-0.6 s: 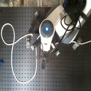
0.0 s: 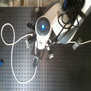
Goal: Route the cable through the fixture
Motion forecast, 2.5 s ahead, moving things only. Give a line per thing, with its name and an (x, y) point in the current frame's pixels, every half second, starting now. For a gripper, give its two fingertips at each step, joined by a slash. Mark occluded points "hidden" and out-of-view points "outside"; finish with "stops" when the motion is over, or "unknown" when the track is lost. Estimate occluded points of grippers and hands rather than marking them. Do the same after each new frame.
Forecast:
white cable: (36, 52) (36, 51) (35, 50) (36, 50) (36, 50) (37, 49)
robot's right gripper: (44, 36)/(45, 35) (43, 36)/(44, 35) (43, 36)/(44, 35) (47, 38)/(47, 38) (48, 37)/(48, 37) (47, 35)/(48, 34)

